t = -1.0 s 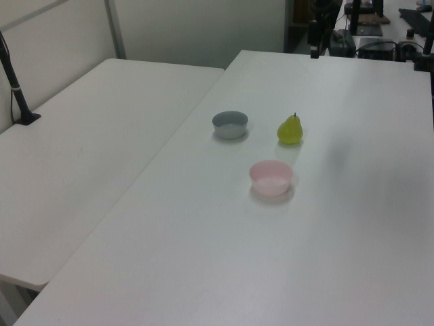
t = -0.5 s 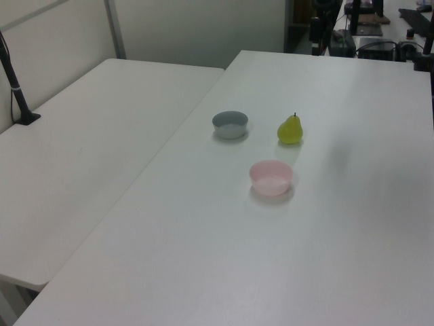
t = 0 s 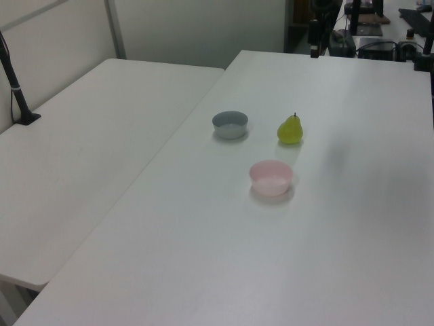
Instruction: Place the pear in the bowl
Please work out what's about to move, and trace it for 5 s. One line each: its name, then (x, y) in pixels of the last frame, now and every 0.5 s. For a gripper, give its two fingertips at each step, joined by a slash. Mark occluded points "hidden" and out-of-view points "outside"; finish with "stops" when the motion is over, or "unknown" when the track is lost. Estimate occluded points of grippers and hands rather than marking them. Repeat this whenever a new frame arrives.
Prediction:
green pear: (290, 131) (290, 131) (290, 131) (290, 131) (290, 131) (290, 130) (291, 112) (299, 78) (293, 83) (282, 104) (278, 124)
gripper: (324, 48)/(314, 59) (309, 76)/(301, 88) (299, 103)/(295, 119) (296, 117)/(293, 134) (295, 122)/(293, 139) (295, 127)/(294, 140) (293, 117)/(291, 130) (308, 71)/(305, 82) (301, 79)/(300, 91) (283, 106)/(285, 120) (281, 120)/(284, 134)

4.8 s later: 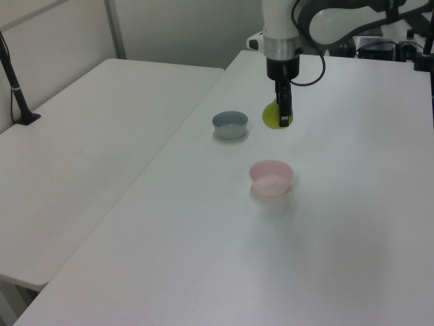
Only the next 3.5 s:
green pear: (278, 113) (278, 143) (270, 165) (270, 171) (269, 175) stops
gripper: (282, 112)/(284, 126) (281, 141)/(285, 156) (274, 162)/(276, 178) (272, 163)/(275, 184) (268, 156)/(271, 177) (278, 109)/(276, 127) (299, 73)/(294, 88) (313, 56)/(303, 68)

